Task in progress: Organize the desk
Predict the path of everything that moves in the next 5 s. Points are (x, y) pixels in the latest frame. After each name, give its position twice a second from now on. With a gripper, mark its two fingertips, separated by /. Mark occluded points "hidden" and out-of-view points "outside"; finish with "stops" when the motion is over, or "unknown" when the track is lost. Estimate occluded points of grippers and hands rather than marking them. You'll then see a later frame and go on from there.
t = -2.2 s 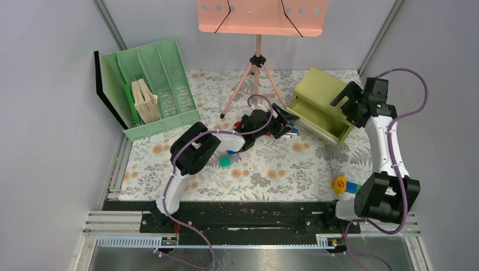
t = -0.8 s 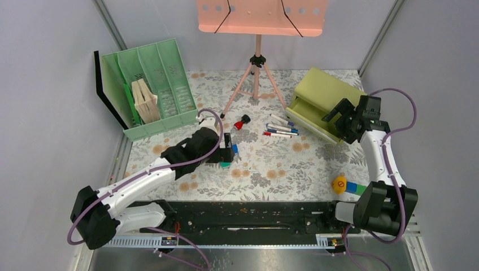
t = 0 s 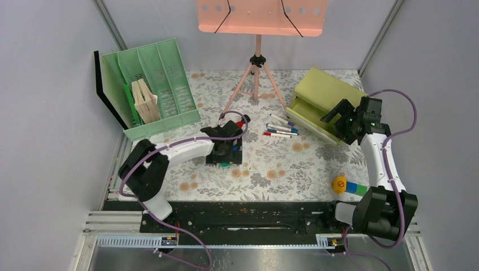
green cube: (225, 161) (225, 161) (221, 162) (223, 158) (226, 153) (247, 147) (277, 134) (296, 122) (306, 110) stops
robot's left gripper: (216, 163)/(237, 163) (215, 165)/(233, 162) (216, 163)/(226, 162) (214, 156)/(223, 156) (221, 151)/(230, 150) (244, 147)/(252, 146) (275, 134)/(282, 132) (297, 120)/(303, 117) (307, 109)/(312, 104) (301, 111)/(311, 104) (300, 111)/(314, 100)
robot's right gripper: (322, 119)/(336, 134) (322, 119)/(336, 134) (321, 119)/(335, 134) (320, 118)/(334, 133) (319, 117)/(332, 132) (319, 115)/(331, 130) (321, 115)/(335, 130) (324, 112)/(339, 128) (329, 110)/(345, 125) stops

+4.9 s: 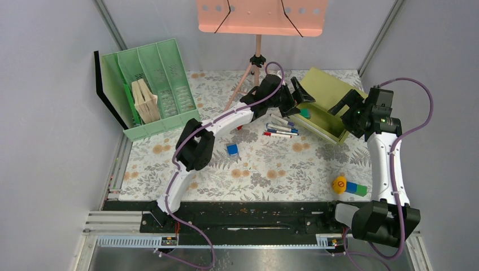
blue cube: (233, 150) (233, 150) (233, 150) (233, 150) (233, 150) (232, 150) (232, 150) (236, 149) (249, 149) (266, 141) (282, 129)
robot's left gripper: (300, 111)/(314, 100) (289, 115)/(304, 107) (248, 142)/(269, 139) (218, 152)/(239, 151) (218, 152)/(238, 150) (225, 150)/(241, 148) (227, 150)/(236, 149) (228, 152)/(237, 150) (247, 149)/(254, 146) (265, 141)/(270, 137) (281, 129)/(286, 124)

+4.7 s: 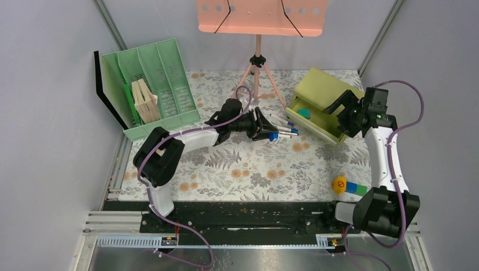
blue cube: (273, 135) (290, 122) (303, 110) (307, 106) (314, 112) (323, 120) stops
robot's left gripper: (273, 136)/(278, 131) (289, 122)/(294, 117) (304, 108)/(308, 102) (306, 105)/(311, 99) (306, 105)/(311, 98) (303, 108)/(313, 94) (301, 107)/(312, 93) (269, 121)/(283, 111) (236, 133)/(256, 133) (220, 128)/(240, 134) (225, 123)/(244, 131)

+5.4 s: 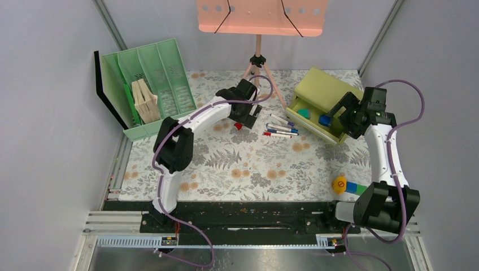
red stamp with black knob: (242, 122) (242, 122) (241, 122) (239, 127) (239, 135) (242, 146) (254, 147) (273, 136) (291, 114) (299, 105) (301, 109)
robot's left gripper: (232, 118)/(249, 126) (233, 119)/(247, 126) (235, 125)/(242, 128) (232, 130)/(239, 133) (230, 133)/(237, 135) (233, 151)/(241, 153) (248, 154)/(255, 153) (273, 144)/(278, 141) (293, 119)/(298, 114) (301, 110)/(305, 105) (301, 113)/(311, 98)

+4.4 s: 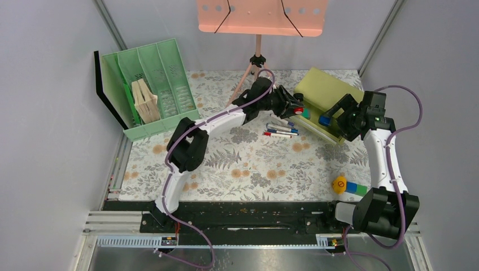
red stamp with black knob: (299, 104) (300, 108) (302, 110) (303, 114) (304, 116) (304, 116) (304, 116) hidden hidden hidden hidden
robot's left gripper: (299, 111)/(304, 106) (303, 109)/(307, 103) (302, 113)/(312, 97) (298, 113)/(310, 99) (260, 106)/(279, 101) (207, 118)/(230, 120) (217, 138)/(237, 135) (238, 143)/(253, 136) (237, 145)/(253, 138) (232, 151)/(247, 143) (231, 150)/(247, 142)
robot's right gripper: (323, 114)/(337, 130) (323, 115)/(337, 131) (323, 115)/(337, 131) (323, 115)/(336, 131) (320, 111)/(333, 127) (305, 115)/(321, 128) (304, 119)/(321, 131) (301, 121)/(319, 131) (283, 137)/(304, 136) (291, 136)/(311, 129) (296, 132)/(315, 125)

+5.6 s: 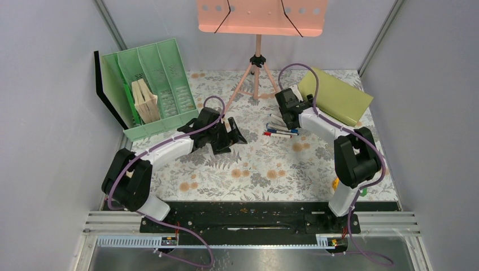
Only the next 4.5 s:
robot's left gripper: (231, 150)/(246, 142) (231, 150)/(246, 142) (230, 150)/(245, 141) (230, 149)/(245, 141) (235, 148)/(248, 139) (258, 152)/(269, 140) (279, 139)/(286, 125) (296, 129)/(301, 116) (298, 123)/(302, 111) (300, 120)/(302, 109)
robot's right gripper: (299, 123)/(318, 116) (303, 119)/(322, 112) (300, 116)/(321, 113) (302, 116)/(324, 121) (310, 115)/(330, 124) (316, 114)/(336, 124) (319, 116)/(340, 125) (319, 111)/(341, 120) (320, 106)/(341, 115) (325, 97)/(344, 109)

